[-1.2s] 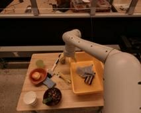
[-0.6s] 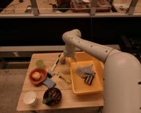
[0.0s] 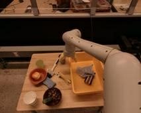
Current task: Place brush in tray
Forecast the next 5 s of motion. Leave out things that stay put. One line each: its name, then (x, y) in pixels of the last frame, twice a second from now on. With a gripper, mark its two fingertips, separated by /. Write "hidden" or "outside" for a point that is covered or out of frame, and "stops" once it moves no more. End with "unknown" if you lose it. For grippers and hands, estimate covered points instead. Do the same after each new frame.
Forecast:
robot's right gripper: (74, 62)/(60, 61) (74, 62)/(60, 61) (70, 58)/(56, 58) (65, 58)/(51, 57) (60, 63)/(47, 61) (59, 66)/(47, 63) (59, 68)/(47, 65) (56, 69)/(48, 67) (55, 69)/(49, 68) (54, 69)/(51, 68) (53, 67)/(50, 66)

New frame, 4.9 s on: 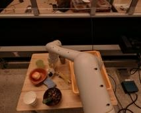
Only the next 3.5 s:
white dish brush with black bristles: (54, 65) (55, 62) (61, 58) (67, 55) (80, 58) (81, 65) (80, 66) (79, 67)
robot's right gripper: (53, 67)/(50, 67) (54, 64)/(51, 64) (55, 59)/(52, 60) (68, 55)/(65, 55) (80, 59)/(78, 60) (81, 67)/(79, 68) (77, 68)/(69, 70) (81, 70)/(68, 69)

